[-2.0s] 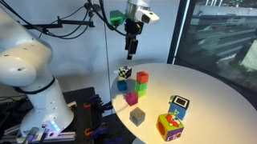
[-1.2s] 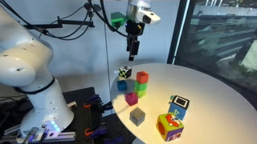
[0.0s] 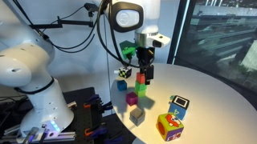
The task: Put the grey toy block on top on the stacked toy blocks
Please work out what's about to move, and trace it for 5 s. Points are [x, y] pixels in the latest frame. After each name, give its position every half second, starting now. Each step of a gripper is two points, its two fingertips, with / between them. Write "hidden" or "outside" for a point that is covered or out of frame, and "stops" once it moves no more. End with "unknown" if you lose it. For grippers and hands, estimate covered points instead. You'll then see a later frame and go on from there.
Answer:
gripper: [146, 84]/[142, 74] [145, 98]/[140, 86] [146, 102]/[140, 91] [146, 102]/[139, 91] [144, 106]/[137, 95] [145, 113]/[138, 101] [145, 117]/[138, 105] [145, 118]/[137, 106] [144, 118]/[136, 106] [143, 120]/[136, 108] [143, 118]/[138, 110]

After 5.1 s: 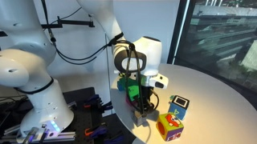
grey toy block: [139, 117] [141, 105] [144, 93] [145, 81] [145, 72] [143, 67] [144, 68] stops
gripper: [143, 117]/[139, 109] [147, 109]/[143, 102] [149, 95]/[145, 89] [149, 81]/[146, 76] [149, 71]/[146, 67] [147, 67]/[145, 62] [147, 67]/[144, 63] [147, 69]/[145, 65] [148, 70]/[146, 64] [149, 68]/[146, 62] [149, 64]/[144, 58]

